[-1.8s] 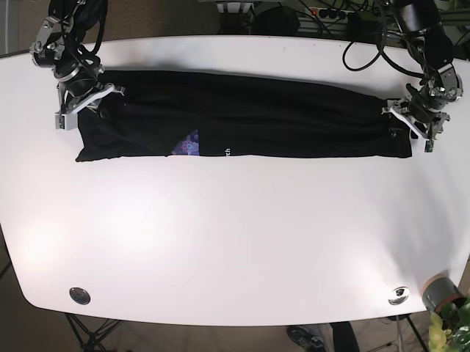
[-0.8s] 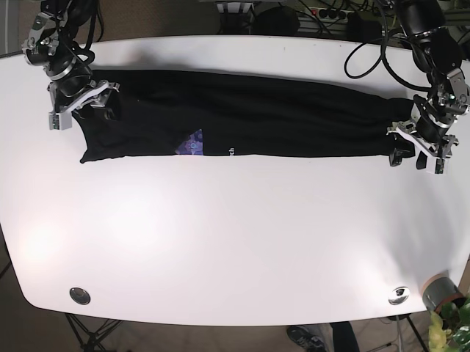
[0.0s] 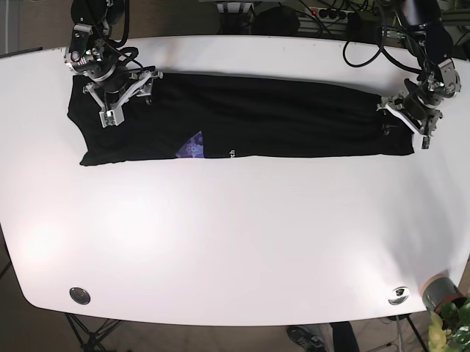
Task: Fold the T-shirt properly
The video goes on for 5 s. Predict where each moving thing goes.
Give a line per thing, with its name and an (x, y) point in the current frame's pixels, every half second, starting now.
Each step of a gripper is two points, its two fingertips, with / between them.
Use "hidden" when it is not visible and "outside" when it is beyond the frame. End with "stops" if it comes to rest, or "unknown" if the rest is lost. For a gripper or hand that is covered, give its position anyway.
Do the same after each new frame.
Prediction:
black printed T-shirt: (231, 119) (231, 142) (231, 140) (231, 139) (231, 139) (231, 140) (228, 142) (217, 145) (198, 145) (192, 144) (191, 144)
robot's left gripper: (405, 138)/(383, 136) (410, 150)/(390, 149) (432, 162)/(408, 163) (428, 137)/(407, 141) (415, 145)/(395, 150) (397, 145)/(394, 145) (401, 168)/(399, 168) (343, 174)/(341, 174) (277, 176)/(275, 175) (246, 168)/(244, 167) (235, 167)/(227, 164)
robot's right gripper: (152, 103)/(127, 104) (149, 132)/(125, 133) (153, 126)/(129, 127) (153, 125)/(129, 127) (153, 126)/(129, 127) (153, 126)/(129, 127) (155, 126)/(130, 128) stops

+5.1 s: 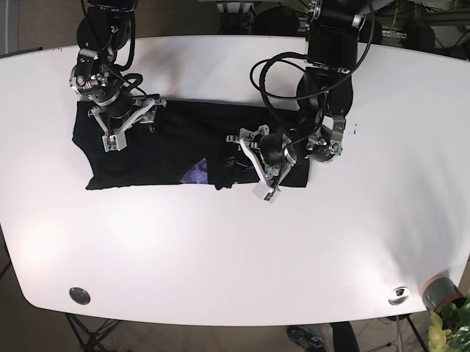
black printed T-shirt: (191, 144) (192, 144) (194, 144) (194, 143) (199, 144) (202, 145) stops
robot's left gripper: (238, 168)/(224, 163) (243, 195)/(217, 182) (298, 185)/(275, 171) (291, 155)/(280, 146) (298, 156)/(287, 148) (301, 192)/(272, 175) (292, 187)/(263, 169) (320, 175)/(297, 166) (310, 166)/(303, 164) (310, 164)/(302, 161) (299, 162)/(291, 160)
robot's right gripper: (158, 127)/(133, 128) (158, 127)/(134, 128) (158, 128)/(133, 129) (161, 130)/(135, 131) (161, 130)/(136, 131) (158, 145)/(134, 145) (120, 163)/(92, 154) (94, 156)/(73, 143) (129, 148)/(104, 140) (137, 148)/(120, 142) (118, 156)/(116, 156)

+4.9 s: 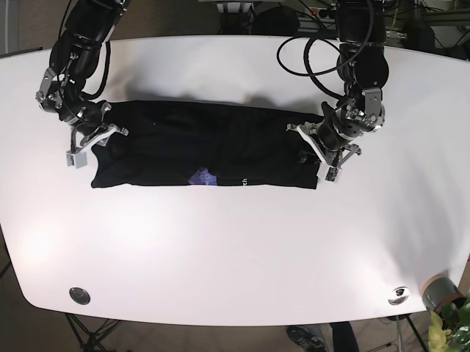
black printed T-shirt: (205, 146) (194, 155) (220, 153) (220, 154) (220, 155) (224, 156) (227, 158) stops
robot's left gripper: (306, 163)/(298, 160) (278, 161)/(271, 158) (264, 157)/(257, 154) (265, 157)/(257, 154) (265, 157)/(258, 154) (280, 166)/(272, 165) (321, 168)/(313, 165) (372, 171)/(364, 169) (326, 173)/(318, 170) (275, 158)/(267, 153) (279, 145)/(272, 141)
robot's right gripper: (125, 150)/(122, 150) (142, 165)/(138, 166) (209, 168)/(205, 169) (227, 172)/(223, 174) (252, 158)/(226, 172) (254, 160)/(226, 175) (276, 138)/(250, 157) (285, 121)/(261, 141) (241, 161)/(213, 176) (208, 204)/(189, 210) (200, 202)/(193, 203)

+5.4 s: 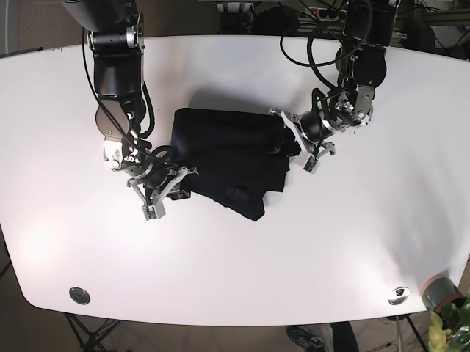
black printed T-shirt: (229, 158) (233, 166) (235, 169) (247, 167) (258, 166) (270, 164) (271, 166) (273, 167) (277, 166) stops
robot's left gripper: (283, 154)/(276, 150) (283, 181)/(277, 178) (283, 203)/(276, 199) (302, 222)/(295, 219) (315, 209)/(307, 205) (305, 164)/(297, 159) (312, 153)/(305, 150) (315, 152)/(308, 149) (323, 177)/(314, 174) (313, 196)/(288, 192) (289, 200)/(264, 192)
robot's right gripper: (186, 194)/(179, 195) (181, 179)/(175, 180) (185, 158)/(179, 160) (230, 138)/(224, 141) (230, 161)/(223, 165) (235, 187)/(228, 191) (236, 188)/(230, 190) (235, 192)/(228, 194) (223, 207)/(216, 210) (194, 213)/(186, 215) (194, 211)/(186, 214)

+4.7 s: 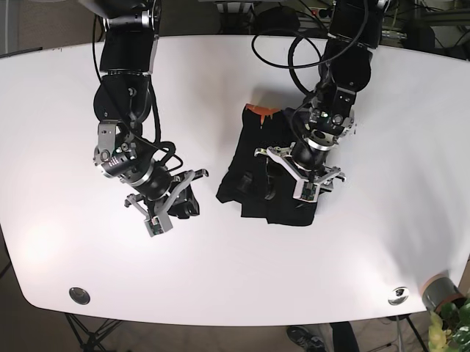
black printed T-shirt: (278, 166) (278, 164) (335, 164) (446, 144) (458, 134) (464, 128) stops
robot's left gripper: (300, 206)/(274, 200) (290, 188)/(266, 180) (345, 174)/(323, 166) (445, 148)/(426, 143) outside/(454, 138) (432, 185)/(411, 178) (383, 162)/(359, 159) (360, 91)/(335, 88) (358, 22)/(333, 20) outside outside
robot's right gripper: (194, 212)/(186, 214) (194, 211)/(186, 214) (194, 211)/(186, 214) (194, 205)/(186, 207) (195, 188)/(187, 190) (176, 175)/(168, 178) (153, 135)/(145, 137) (145, 81)/(138, 83) (142, 23)/(135, 25) outside outside

